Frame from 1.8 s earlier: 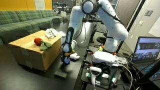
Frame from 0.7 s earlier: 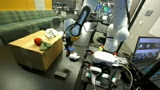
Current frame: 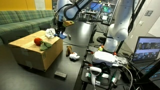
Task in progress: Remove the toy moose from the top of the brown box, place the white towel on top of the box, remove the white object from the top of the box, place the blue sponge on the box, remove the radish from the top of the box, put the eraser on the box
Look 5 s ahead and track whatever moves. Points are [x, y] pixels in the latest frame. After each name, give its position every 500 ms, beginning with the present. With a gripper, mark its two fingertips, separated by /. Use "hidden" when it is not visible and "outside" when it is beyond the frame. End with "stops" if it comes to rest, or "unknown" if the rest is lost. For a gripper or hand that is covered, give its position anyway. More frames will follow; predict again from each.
blue sponge: [61, 36] [53, 36] [45, 35] [42, 35] [40, 35] [40, 34] [40, 34] [40, 34] hidden hidden hidden
red plush radish with green leaves: [42, 44] [42, 44] [42, 44] [42, 44] [42, 44] [42, 44] [43, 44] [43, 45] [45, 46] [48, 47] [53, 47]
gripper: [62, 35]/[59, 37] [53, 34]/[50, 35] [46, 35]/[42, 36] [43, 34]/[39, 35] [43, 33]/[37, 34] [43, 32]/[36, 34] [42, 32]/[34, 34] [43, 37]/[36, 40] [44, 41]/[37, 44] [45, 44]/[40, 46] [44, 45]/[42, 46]

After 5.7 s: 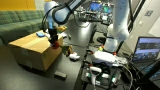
red plush radish with green leaves: [60, 47] [68, 54] [70, 61] [70, 64] [70, 66] [70, 66] [70, 66] hidden hidden [70, 66] [70, 66]
gripper: [55, 46]/[54, 46] [64, 53]/[63, 54] [66, 59]/[65, 60] [68, 61]/[66, 63] [69, 60]/[64, 65] [68, 61]/[63, 66] [68, 65]/[63, 72] [70, 73]/[65, 80] [66, 76]/[61, 84] [65, 76]/[60, 83] [64, 74]/[60, 81]

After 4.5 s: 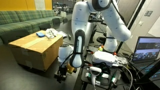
dark gray eraser: [61, 75] [61, 75] [61, 75] [61, 75] [61, 75] [61, 74] [62, 70] [61, 58] [54, 45] [45, 44] [38, 44]
gripper: [65, 76]/[60, 83] [64, 74]/[60, 81] [63, 72]/[60, 79] [63, 71]/[60, 78] [64, 73]/[61, 79] [63, 74]/[62, 78] [65, 71]/[64, 75] [65, 59]/[63, 63] [58, 45]/[55, 47] [47, 42]/[44, 44] [42, 45]/[38, 47]

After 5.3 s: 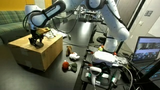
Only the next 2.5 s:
gripper: [41, 43]/[36, 46] [44, 38]/[37, 42] [53, 30]/[47, 33] [68, 26]/[65, 29] [82, 24]/[79, 27] [89, 25]/[88, 26]

